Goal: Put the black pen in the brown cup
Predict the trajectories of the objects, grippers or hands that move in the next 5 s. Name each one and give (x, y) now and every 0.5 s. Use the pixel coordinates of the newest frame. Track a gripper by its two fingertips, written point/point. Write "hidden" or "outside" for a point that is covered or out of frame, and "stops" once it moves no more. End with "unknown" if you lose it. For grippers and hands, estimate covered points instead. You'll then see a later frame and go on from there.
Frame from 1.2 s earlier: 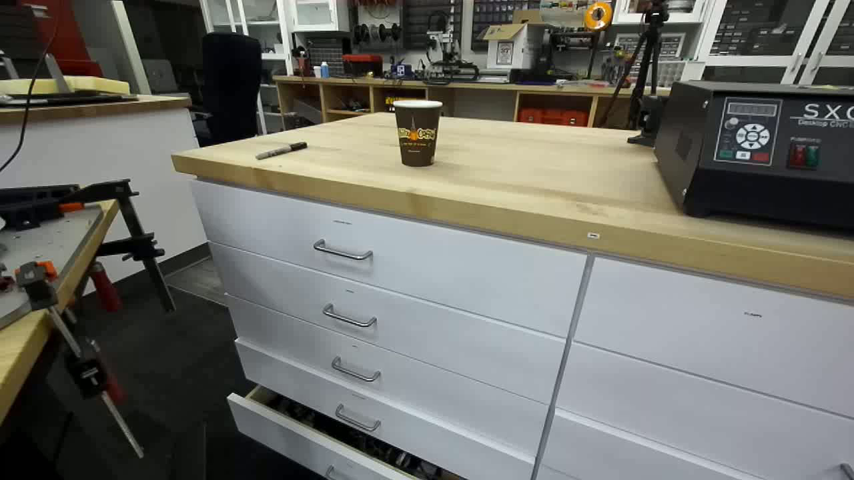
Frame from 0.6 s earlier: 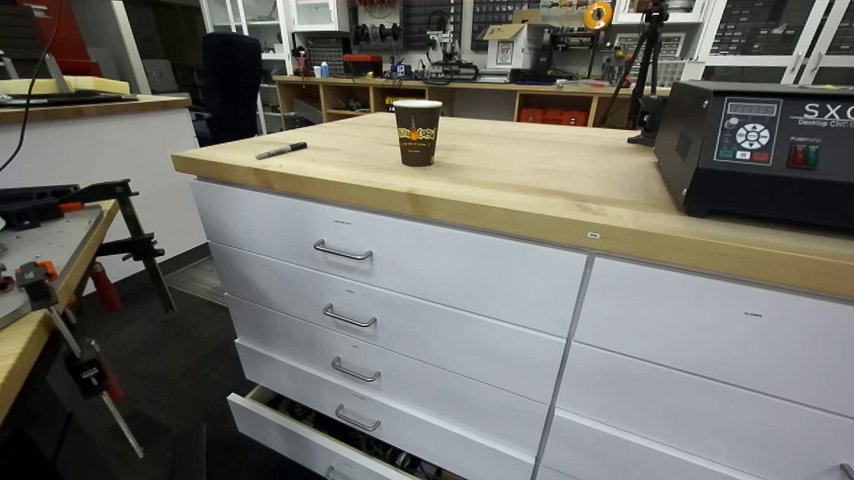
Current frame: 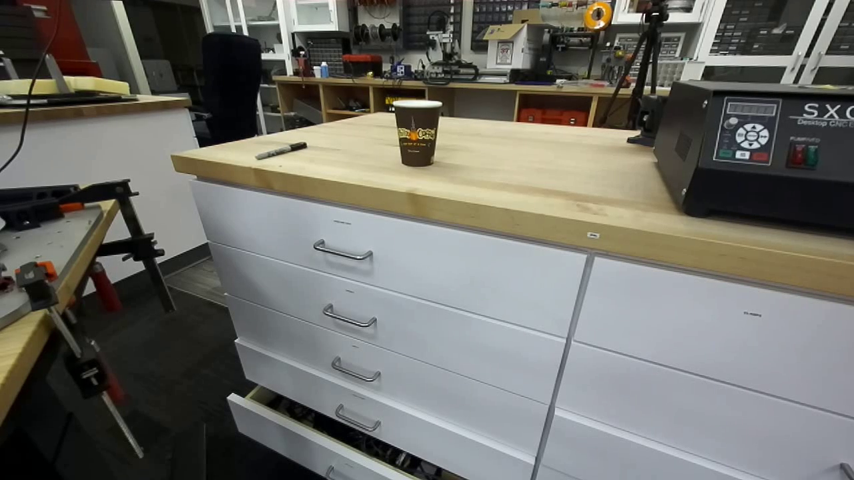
black pen with gray barrel: (282, 151) (282, 151) (282, 151) (282, 151) (282, 151) (282, 151) (282, 151) (278, 149) (268, 145) (268, 127) (302, 88)
black robot gripper: outside outside (229, 39)/(260, 40) (231, 66)/(263, 68) (234, 93)/(266, 96) (237, 117)/(271, 122) (243, 135)/(278, 142) (250, 148)/(276, 153) (252, 147)/(265, 149) (256, 125)/(264, 127) (289, 85)/(296, 86)

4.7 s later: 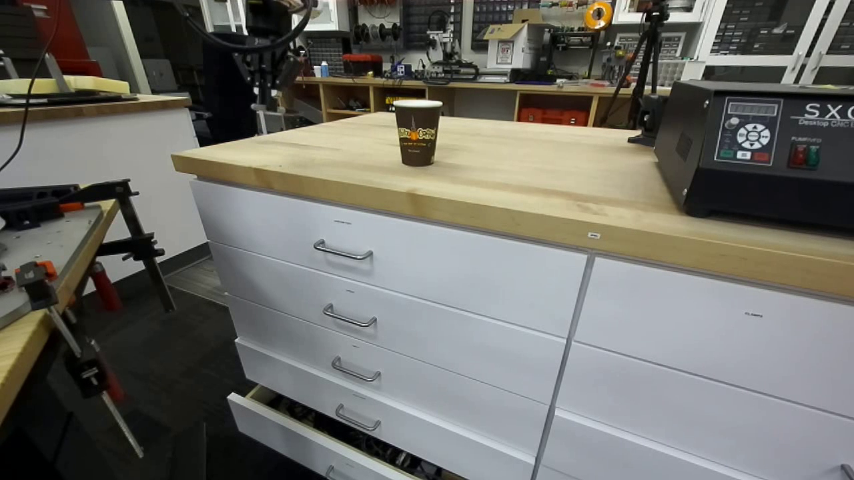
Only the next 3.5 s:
black pen with gray barrel: (274, 111) (325, 69) (352, 43) (364, 60) (375, 77) (387, 93) (398, 106) (409, 119)
black robot gripper: (260, 108)/(268, 109) (313, 66)/(319, 67) (339, 39)/(346, 40) (350, 55)/(357, 58) (361, 72)/(368, 75) (372, 83)/(382, 87) (385, 74)/(402, 78) (398, 65)/(423, 69)

